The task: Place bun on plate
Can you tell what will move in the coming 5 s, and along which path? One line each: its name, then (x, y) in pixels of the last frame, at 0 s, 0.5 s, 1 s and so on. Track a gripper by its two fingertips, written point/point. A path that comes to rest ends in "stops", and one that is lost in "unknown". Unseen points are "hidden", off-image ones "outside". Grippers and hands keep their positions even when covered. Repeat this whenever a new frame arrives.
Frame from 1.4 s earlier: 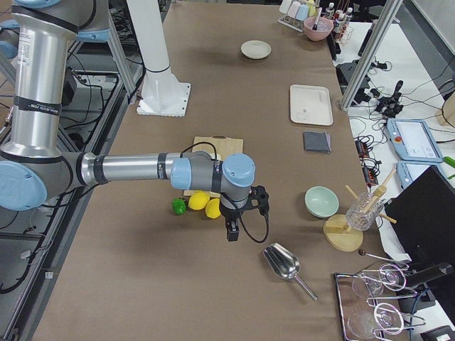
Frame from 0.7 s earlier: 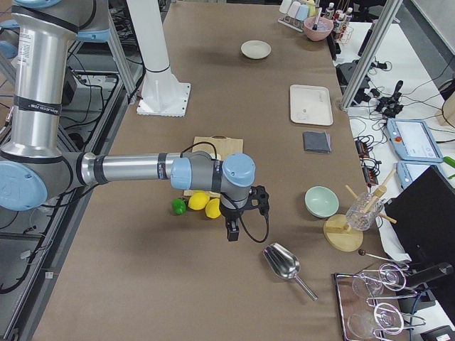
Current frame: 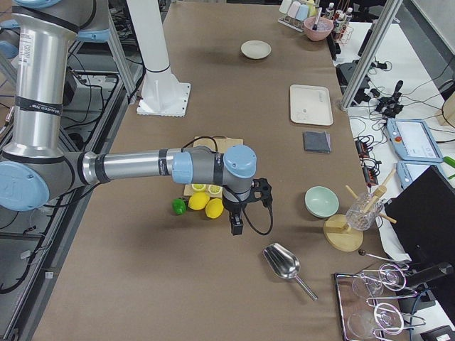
round cream plate: (256, 49) (256, 49) (256, 49) (256, 49) (256, 49) (256, 49) (255, 49) (252, 50) (250, 58) (249, 72) (248, 85)
robot's left gripper: outside outside outside outside (272, 16)/(268, 22) (268, 34)/(264, 39) (263, 40)/(259, 44) (256, 44)/(255, 45) (257, 44)/(257, 44) (259, 53)/(259, 53) (251, 76)/(251, 76)
robot's right gripper: (230, 208)/(234, 232) (240, 199)/(246, 222) (250, 193)/(256, 217) (251, 190)/(257, 213) (254, 175)/(256, 196) (252, 165)/(253, 185) stops

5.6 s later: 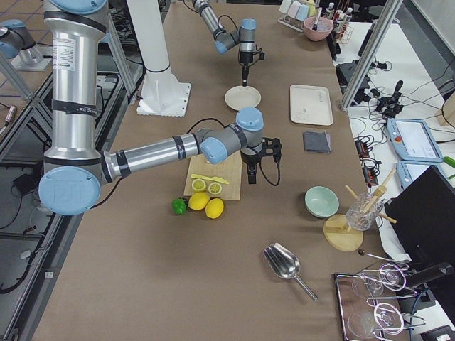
small pale bun: hidden hidden (214, 158) (214, 158) (214, 158) (214, 158) (215, 157) (218, 151) (221, 145) (230, 128) (240, 108)
robot's left gripper: (245, 86)/(245, 86) (253, 77)/(254, 79) (272, 46)/(273, 48) (284, 16)/(283, 19) (286, 1)/(284, 6) outside/(274, 5) outside/(270, 4) stops
robot's right gripper: (252, 164)/(253, 183) (253, 155)/(251, 172) (242, 143)/(239, 159) (228, 144)/(225, 159) (217, 148)/(215, 163) (214, 152)/(213, 167) (214, 154)/(213, 166) (214, 158)/(214, 161) (220, 149)/(220, 151) (233, 121)/(232, 124) (242, 101)/(241, 104)

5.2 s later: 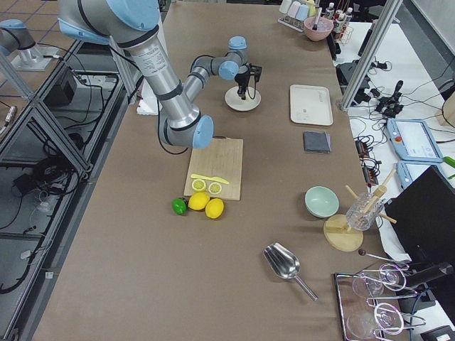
robot's left gripper: outside/(267, 4) outside/(267, 5) outside/(267, 5) outside/(263, 2) outside stops
robot's right gripper: (245, 97)/(244, 100) (244, 90)/(241, 100) (244, 86)/(241, 98) (254, 86)/(251, 98) (269, 97)/(267, 110) (281, 124)/(283, 140) (271, 166)/(276, 186) (243, 211)/(244, 235) (233, 219)/(232, 243) (236, 209)/(237, 232) (226, 223)/(226, 248)

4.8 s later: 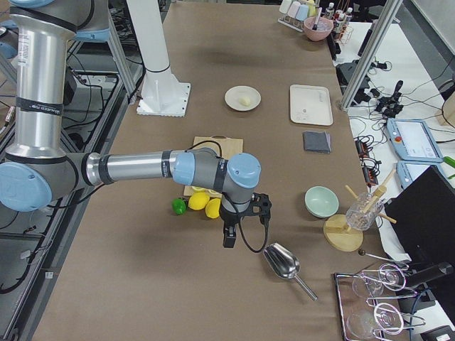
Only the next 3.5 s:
robot's right gripper: (227, 219)/(227, 243) (223, 227)/(223, 252) stops

